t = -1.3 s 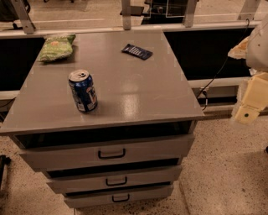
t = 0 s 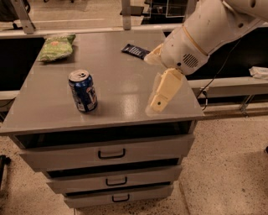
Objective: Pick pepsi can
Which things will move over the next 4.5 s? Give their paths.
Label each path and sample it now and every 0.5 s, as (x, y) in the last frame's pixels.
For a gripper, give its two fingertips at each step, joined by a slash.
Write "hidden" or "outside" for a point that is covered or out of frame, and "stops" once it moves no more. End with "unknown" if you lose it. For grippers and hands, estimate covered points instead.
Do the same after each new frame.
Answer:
blue Pepsi can: (83, 91) (83, 91) (83, 91) (83, 91) (83, 91) (83, 91) (83, 91) (82, 90) (83, 84) (84, 78)
robot gripper: (150, 113)/(145, 59) (148, 114)/(144, 60) (142, 115)/(139, 63) (133, 115)/(134, 67) (116, 113)/(122, 69) (96, 112)/(103, 74) (82, 113)/(88, 78) (75, 108)/(84, 81) (73, 98)/(82, 76) (74, 89)/(82, 71)

